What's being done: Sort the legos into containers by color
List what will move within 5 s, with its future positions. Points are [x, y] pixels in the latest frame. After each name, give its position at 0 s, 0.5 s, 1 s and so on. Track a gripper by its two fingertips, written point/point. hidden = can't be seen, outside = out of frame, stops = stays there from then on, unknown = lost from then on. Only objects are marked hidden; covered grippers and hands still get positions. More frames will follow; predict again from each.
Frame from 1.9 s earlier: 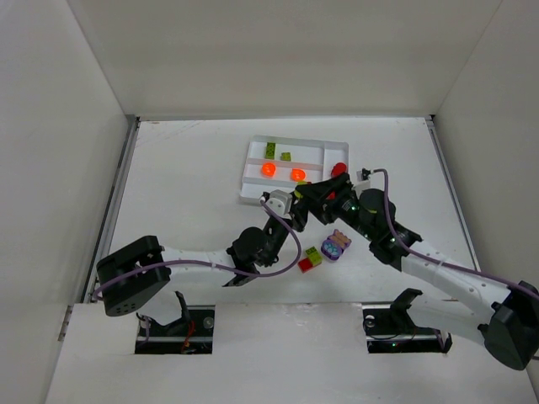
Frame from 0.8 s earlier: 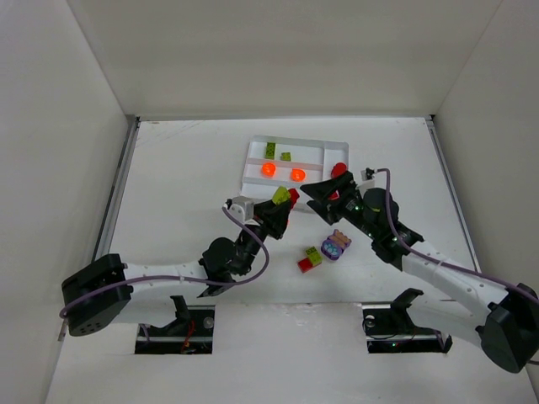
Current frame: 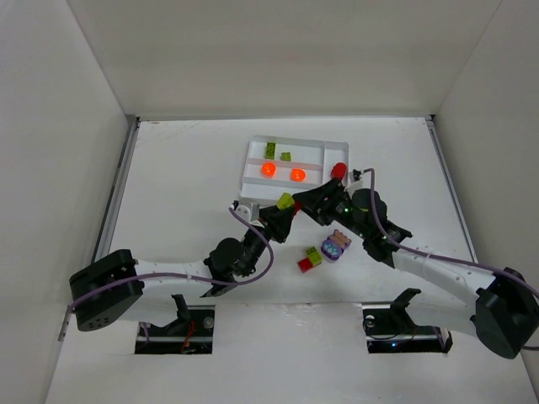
lime green curved brick: [286, 202] [282, 199] [272, 195] [265, 195] [268, 189] [277, 163] [287, 148] [297, 151] [307, 154] stops
long red brick: [295, 210] [292, 213] [318, 195] [331, 181] stops
robot's left gripper: [287, 203]/[294, 205] [283, 199]/[290, 201] [272, 192]/[279, 193] [262, 197]/[269, 198] [266, 202]/[273, 203] [270, 183]/[276, 182] [287, 158]/[293, 156] [299, 151]/[305, 149] [293, 154]/[307, 151] [285, 166]/[300, 167] [265, 212]/[280, 213]
robot's right gripper: [293, 196]/[298, 204] [293, 199]/[296, 204] [324, 189]/[330, 195] [336, 169]/[344, 173] [331, 163]/[344, 167] [343, 168]/[354, 174] [343, 194]/[352, 198] [336, 193]/[347, 198] [334, 194]/[344, 199] [330, 202]/[344, 207] [329, 231]/[356, 239]

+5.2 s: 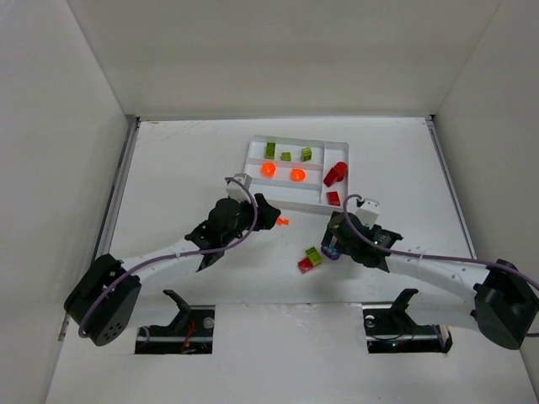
purple rounded brick with blue print: [331, 250] [330, 248] [318, 218] [291, 213] [288, 206] [278, 205] [272, 211] [269, 212] hidden hidden [272, 192]
purple brick with tan top: [340, 238] hidden [325, 199] [300, 199] [295, 192] [284, 192] hidden [248, 233] stops
flat purple brick: [336, 244] hidden [320, 206] [295, 206] [291, 199] [281, 198] hidden [248, 241] stops
tiny orange piece: hidden hidden hidden hidden hidden hidden hidden [146, 230] [103, 242] stops
tiny orange piece: [280, 222] hidden hidden hidden hidden hidden [283, 226] [288, 230] stops
tiny orange piece: [286, 222] [286, 222] hidden hidden hidden [286, 222] [291, 224] [297, 225] stops
robot's left gripper: [264, 209]/[279, 211] [271, 211]/[287, 214] [287, 214]/[305, 224] [280, 212]/[301, 222] [273, 205]/[294, 212] [267, 206]/[287, 211] [271, 207]/[279, 209] [271, 208]/[279, 209] [256, 199]/[265, 199] [263, 178]/[272, 176] [264, 183]/[275, 182]
robot's right gripper: [328, 236]/[354, 245] [326, 235]/[342, 243] [319, 205]/[335, 214] [286, 197]/[301, 206] [284, 190]/[298, 199] [273, 193]/[286, 202] [267, 196]/[281, 206] [272, 196]/[288, 207] [300, 206]/[307, 211] [314, 217]/[322, 220] [310, 219]/[323, 223]

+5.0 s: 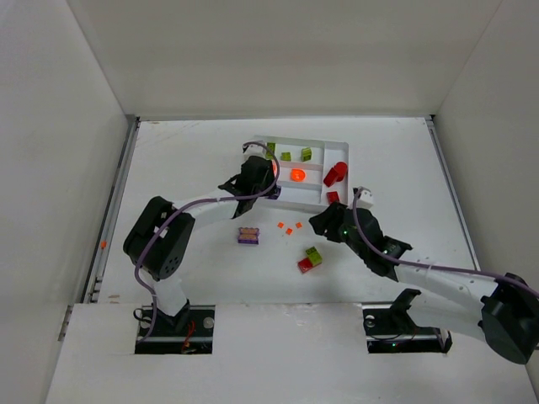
purple rounded brick with blue print: [272, 192] [266, 189] [264, 189] stops
purple brick with tan top: [248, 233] [248, 233] [248, 233] [248, 233] [248, 233] hidden hidden [257, 260] [257, 259] [256, 255] [255, 249]
robot's left gripper: [264, 183]/[275, 183] [245, 188]/[258, 186] [215, 212]/[228, 207] [215, 216]/[227, 210] [213, 216]/[226, 209] [223, 218]/[238, 211] [244, 244]/[253, 239] [255, 253]/[264, 247] [261, 257]/[266, 250] [262, 255]/[266, 250] [256, 244]/[259, 239]
robot's right gripper: [310, 219]/[323, 223] [285, 230]/[293, 230] [243, 238]/[267, 233] [236, 241]/[262, 235] [241, 238]/[260, 235] [257, 254]/[274, 244] [257, 276]/[269, 262] [260, 272]/[271, 257] [260, 270]/[271, 254] [260, 267]/[272, 251] [256, 258]/[268, 243]

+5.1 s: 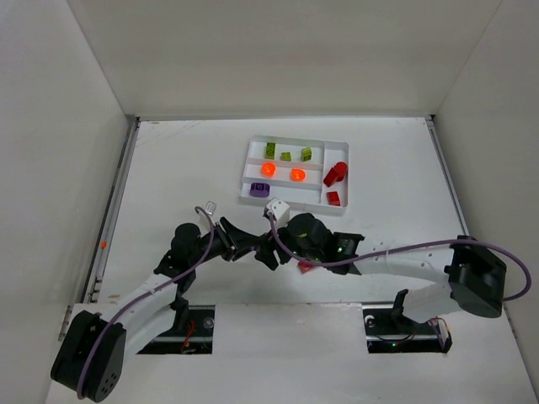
purple brick with tan top: [254, 247] [250, 234] [246, 222] [256, 221] [267, 204] [280, 197] [288, 193] stops
lime green brick: hidden [313, 256] [313, 256] [313, 256] [313, 256] [313, 256] [313, 256] [313, 256] [315, 255] [311, 249] [300, 237]
red rectangular brick: [307, 263] [307, 263] [307, 263] [307, 263] [307, 263] [307, 263] [307, 263] [307, 263] [308, 263] [305, 257] [294, 244]
robot's left gripper: [256, 242]/[259, 238] [241, 227]/[245, 222] [243, 227]/[246, 223] [250, 225]/[255, 221] [260, 207]/[266, 204] [283, 191]/[291, 189] [278, 194]/[294, 192] [268, 179]/[283, 179] [261, 239]/[275, 241] [267, 256]/[284, 261] [276, 250]/[287, 249]
robot's right gripper: [256, 257]/[269, 242] [261, 261]/[274, 246] [279, 220]/[295, 211] [297, 187]/[316, 187] [300, 186]/[323, 187] [314, 191]/[337, 194] [312, 193]/[334, 195] [299, 229]/[317, 227] [309, 259]/[329, 257] [309, 255]/[319, 255] [297, 240]/[307, 240]

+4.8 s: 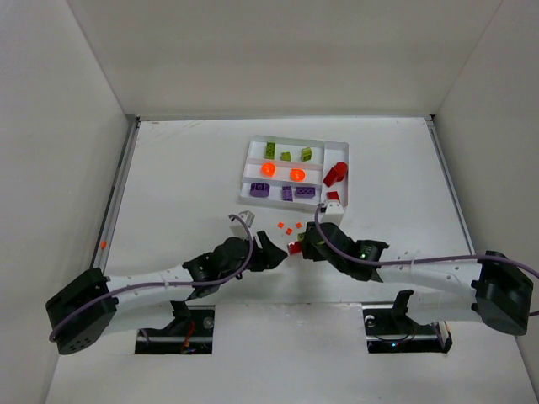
lime green brick: [303, 239] [295, 232] [297, 231] [298, 230] [302, 222] [306, 193] [292, 139] hidden hidden [297, 154] [297, 154]
red rectangular brick: [297, 247] [287, 241] [288, 239] [289, 238] [283, 235] [266, 230] [260, 226] [265, 227] [283, 222] [308, 210] [333, 191]
robot's left gripper: [273, 253]/[286, 253] [281, 248]/[289, 246] [284, 245]/[290, 244] [282, 240]/[288, 239] [284, 237]/[289, 237] [256, 227]/[260, 226] [251, 225]/[256, 225] [253, 228]/[258, 228] [255, 231]/[260, 230] [303, 205]/[309, 206] [328, 189]/[334, 190]
robot's right gripper: [301, 243]/[311, 243] [292, 239]/[301, 238] [294, 238]/[303, 238] [294, 236]/[303, 236] [295, 236]/[304, 236] [301, 194]/[309, 196] [288, 146]/[296, 148] [291, 149]/[300, 150] [295, 148]/[311, 150] [345, 183]/[348, 184] [362, 196]/[373, 203]

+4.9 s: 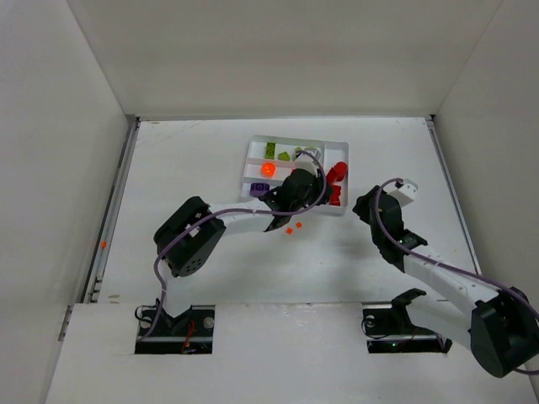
tiny orange piece: [289, 231] [289, 231] [289, 231] [289, 231] hidden hidden hidden hidden [276, 176] stops
robot's left gripper: [326, 189]/[332, 189] [333, 185]/[342, 186] [316, 182]/[323, 183] [256, 215]/[263, 216] [246, 218]/[254, 218] [247, 217]/[255, 217] [250, 219]/[259, 220] [255, 224]/[264, 225] [265, 227]/[275, 229] [276, 225]/[286, 228] [281, 222]/[288, 224]
robot's right gripper: [360, 198]/[371, 204] [363, 193]/[374, 201] [350, 198]/[355, 200] [292, 224]/[305, 223] [286, 233]/[299, 230] [285, 230]/[290, 228] [288, 216]/[293, 215] [286, 170]/[290, 170] [283, 170]/[295, 170] [311, 198]/[319, 198] [310, 196]/[319, 196]

